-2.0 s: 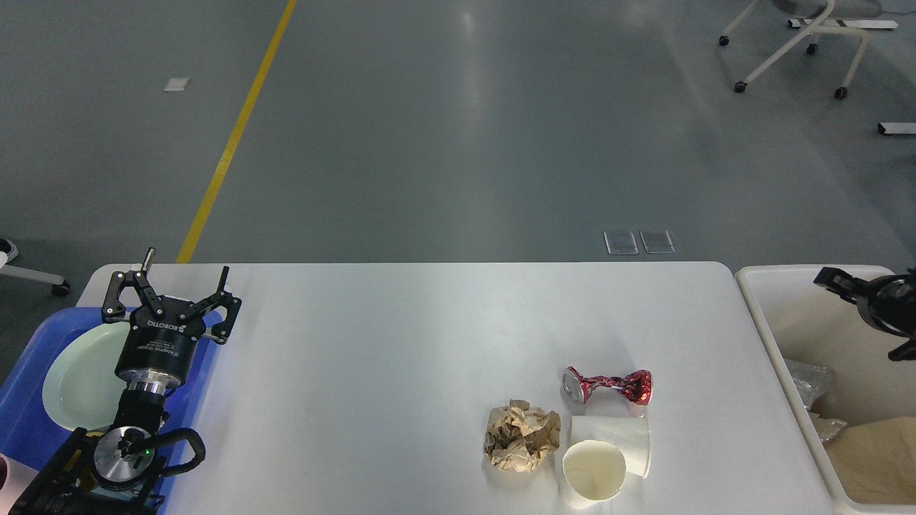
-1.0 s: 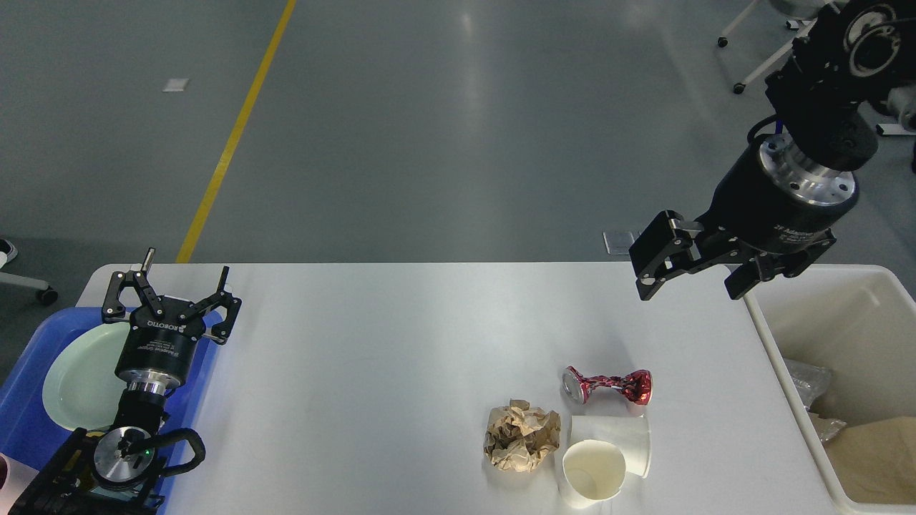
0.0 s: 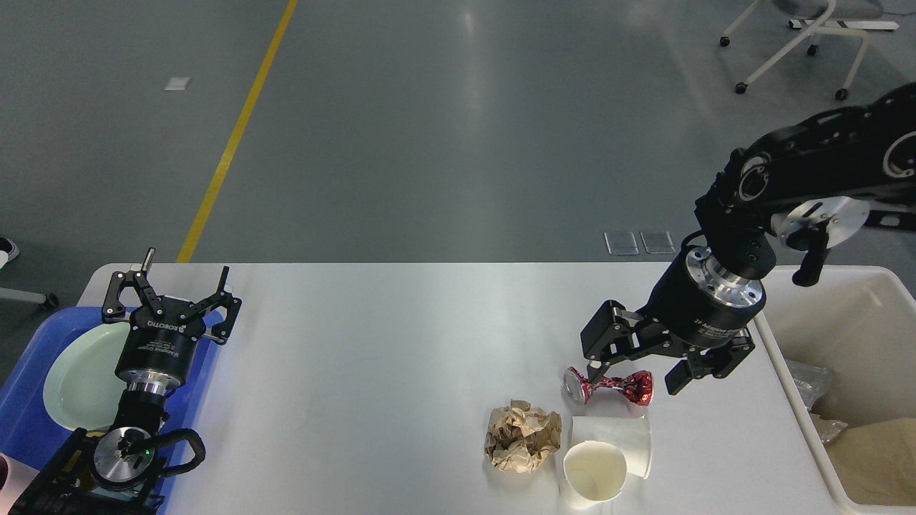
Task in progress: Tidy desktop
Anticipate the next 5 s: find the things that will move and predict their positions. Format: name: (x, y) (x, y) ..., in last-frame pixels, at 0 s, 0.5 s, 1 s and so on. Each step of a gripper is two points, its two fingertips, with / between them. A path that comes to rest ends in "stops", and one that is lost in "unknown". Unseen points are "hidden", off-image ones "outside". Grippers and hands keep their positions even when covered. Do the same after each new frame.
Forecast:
white paper cup: (593, 476) (593, 476) (593, 476) (593, 476) (589, 484) (614, 423) (646, 344) (687, 306) (805, 296) (887, 346) (895, 403)
robot's right gripper: (598, 380)/(668, 387) (576, 431)/(638, 438) (583, 462)/(639, 465) (596, 479)/(624, 481) (610, 488)/(610, 488) (631, 466)/(631, 466) (658, 365)/(658, 365) (705, 309)/(705, 309) (843, 301)/(843, 301) outside outside

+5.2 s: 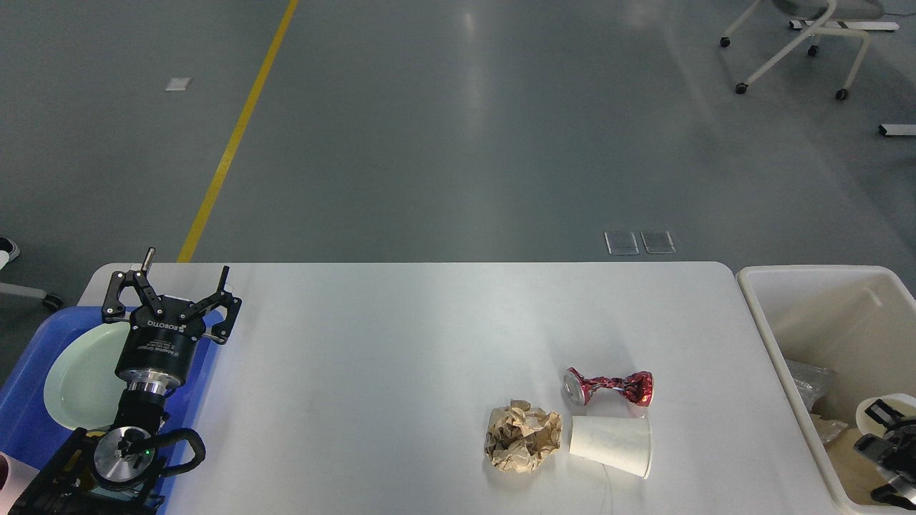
white paper cup: (887, 419) (883, 422) (849, 452) hidden hidden hidden hidden hidden hidden hidden hidden
robot's right gripper: outside (892, 409)/outside (894, 403)/outside (854, 301)/outside (755, 259)/(830, 255) (701, 286)/(791, 278) (677, 300)/(766, 294) (637, 299)/(719, 316) (613, 342)/(660, 405) (591, 391)/(608, 456) (604, 402)/(613, 464)

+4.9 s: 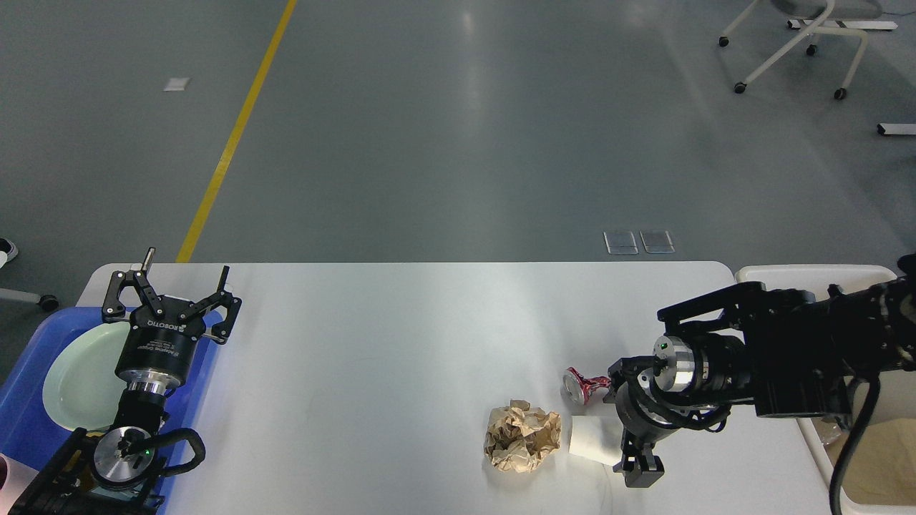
white paper cup: (611, 443) (611, 443) (611, 443) (615, 447) (633, 451) (682, 408) (718, 385) (761, 367) (856, 376) (875, 408) hidden
robot's right gripper: (605, 400)/(615, 462) (608, 410)/(616, 471) (618, 421)/(625, 473) (624, 445)/(624, 445) (644, 454)/(644, 454) (658, 374)/(658, 374) (690, 359)/(690, 359) (747, 334)/(747, 334) (853, 351)/(853, 351) (884, 383)/(884, 383) (874, 405)/(874, 405)

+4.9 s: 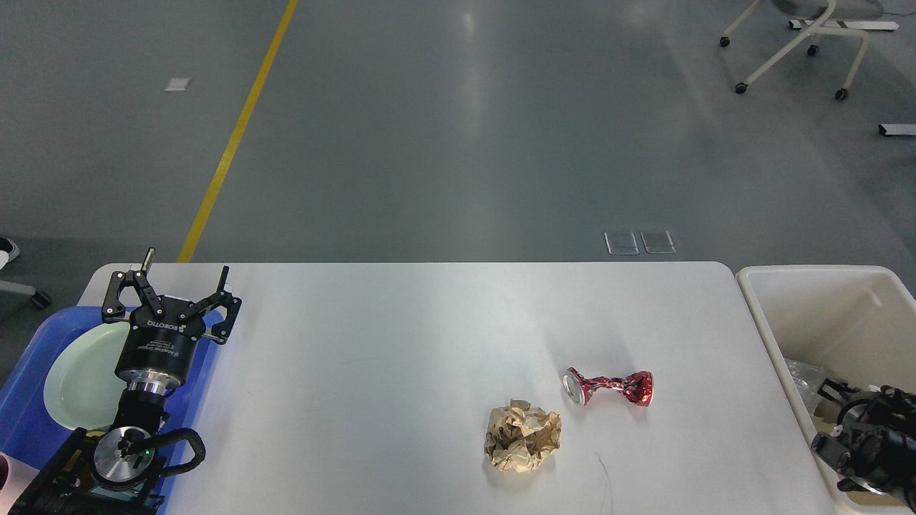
robot's right gripper: (873, 402)/(873, 402) (846, 380)/(910, 414) (836, 387)/(899, 421) (833, 376)/(896, 410) (816, 321)/(878, 352) (727, 299)/(797, 308) (631, 298)/(713, 292) (594, 313)/(673, 308) (524, 373)/(590, 374) (511, 408)/(572, 416) (498, 442)/(559, 451)

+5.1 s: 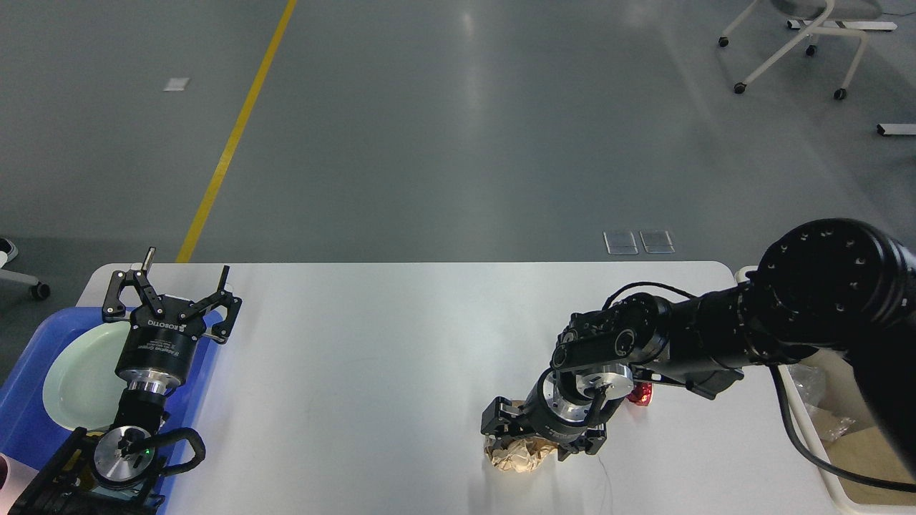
crumpled brown paper ball: (522, 436) (520, 433) (515, 438) (518, 431) (587, 360) (633, 328) (753, 309) (865, 356) (896, 391) (893, 403) hidden
robot's right gripper: (497, 445)/(557, 455) (488, 438)/(542, 455) (512, 457)/(512, 457) (514, 452)/(514, 452) (593, 379)/(593, 379) (638, 359)/(638, 359) (782, 317)/(782, 317) (895, 369)/(895, 369) (886, 427)/(886, 427) (861, 407)/outside (862, 404)/outside

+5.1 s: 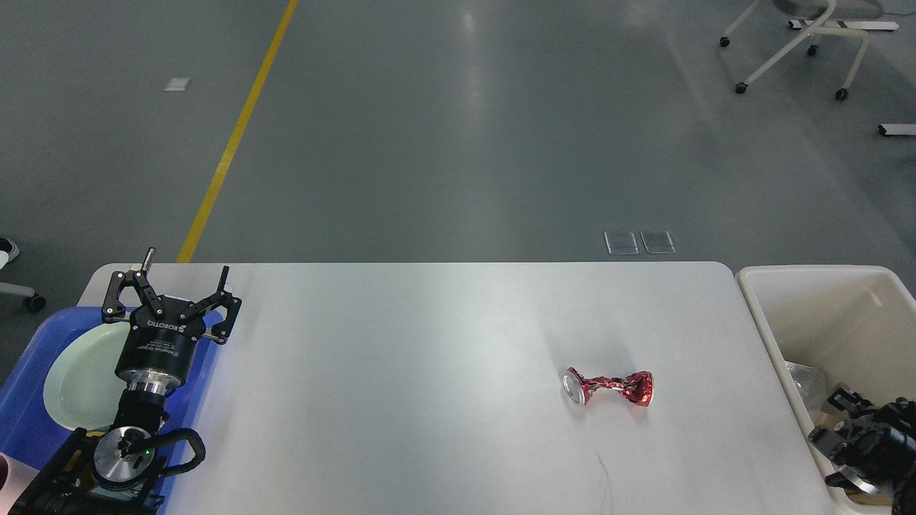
robot's right gripper: (863, 404)/outside (834, 339)/(899, 372) (742, 264)/(816, 270) (697, 306)/(784, 291) (683, 309)/(769, 296) (655, 291)/(727, 333) (590, 326)/(609, 386) (597, 351)/(601, 404) (609, 378)/(612, 399) (614, 388)/(614, 388) (614, 381)/(614, 381)

